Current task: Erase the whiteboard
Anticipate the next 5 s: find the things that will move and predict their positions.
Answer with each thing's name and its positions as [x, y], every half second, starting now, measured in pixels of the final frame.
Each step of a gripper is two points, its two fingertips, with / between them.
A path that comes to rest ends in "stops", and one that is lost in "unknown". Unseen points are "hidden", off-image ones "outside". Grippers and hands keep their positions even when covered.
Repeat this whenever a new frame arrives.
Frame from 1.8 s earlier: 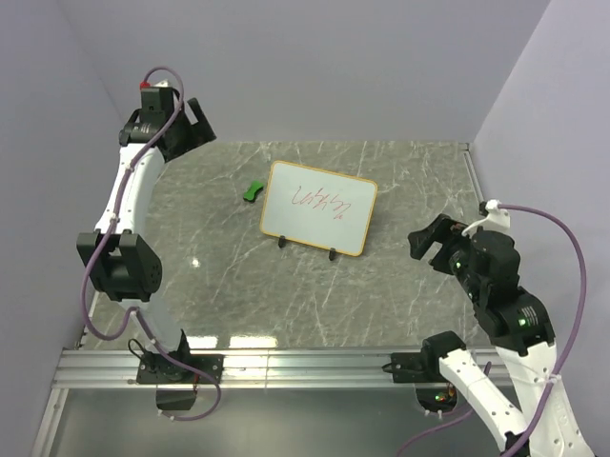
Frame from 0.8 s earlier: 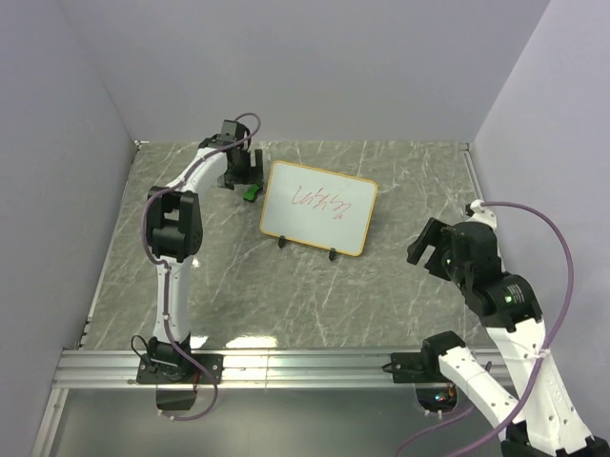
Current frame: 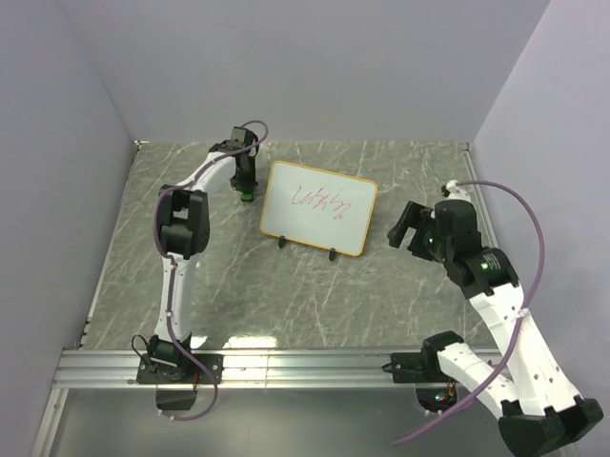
green eraser: [247, 190] [262, 183] [297, 201] [307, 195] [322, 202] [329, 211] [326, 210] [328, 203] [320, 189] [289, 172] [326, 191]
yellow-framed whiteboard: [318, 208] [318, 208] [318, 208] [317, 208] [313, 205] [310, 202] [310, 201] [312, 197] stops
robot's left gripper: [248, 192]/[249, 192] [248, 174]/[249, 174] [298, 198]/[299, 198] [307, 189]/[308, 189] [326, 196]/[327, 196] [335, 208]/[336, 208] [311, 206]/[311, 206] [342, 210]/[343, 210] [312, 181]/[313, 180] [291, 172]/[292, 172] [327, 192]/[328, 192]
robot's right gripper: [391, 233]/[422, 244] [373, 207]/[393, 220] [375, 206]/[382, 219] [361, 204]/[364, 212] [353, 205]/[353, 205] [351, 208]/[351, 208] [347, 205]/[348, 205] [348, 206]/[348, 206] [348, 207]/[349, 208] [343, 208]/[344, 208] [343, 214]/[343, 215]

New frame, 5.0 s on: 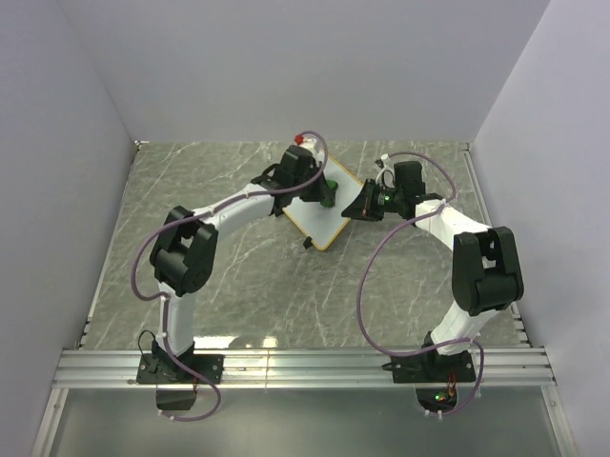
green eraser: [329, 193] [321, 176] [304, 165] [328, 176] [329, 173] [298, 173] [320, 204] [305, 201] [291, 212] [291, 223] [271, 229]
robot's left gripper: [331, 195]/[332, 195] [322, 177]/[323, 177] [302, 162]/[302, 162] [343, 185]/[343, 185] [342, 181]/[343, 181] [292, 166]/[293, 166] [328, 212]/[328, 212] [303, 193]/[304, 193] [292, 211]/[293, 211] [298, 228]/[299, 228] [274, 220]/[275, 220]
robot's right gripper: [343, 215]/[344, 215] [342, 215]/[343, 216] [341, 216]/[342, 216] [338, 219]/[338, 219] [338, 219]/[338, 219] [336, 218]/[337, 219] [337, 221]/[338, 221] [334, 222]/[335, 222] [332, 225]/[333, 225] [332, 229]/[332, 230] [335, 239]/[335, 239]

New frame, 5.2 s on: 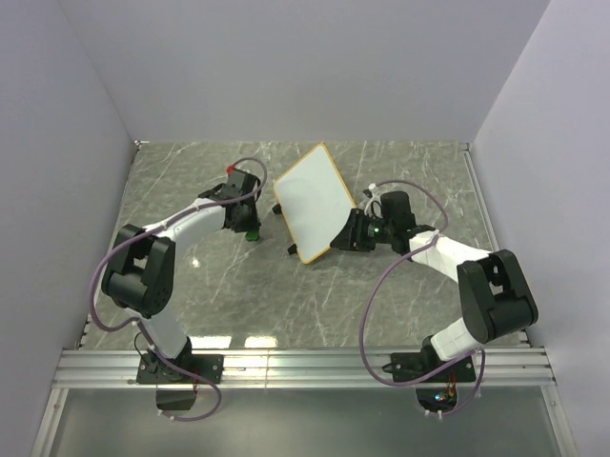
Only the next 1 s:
green eraser: [253, 229] [247, 247] [247, 248]
robot's left gripper: [250, 229]/[257, 228] [231, 249]/[257, 245] [232, 225]/[263, 217]
robot's right gripper: [331, 244]/[339, 246] [332, 247]/[344, 250] [347, 234]/[360, 235]

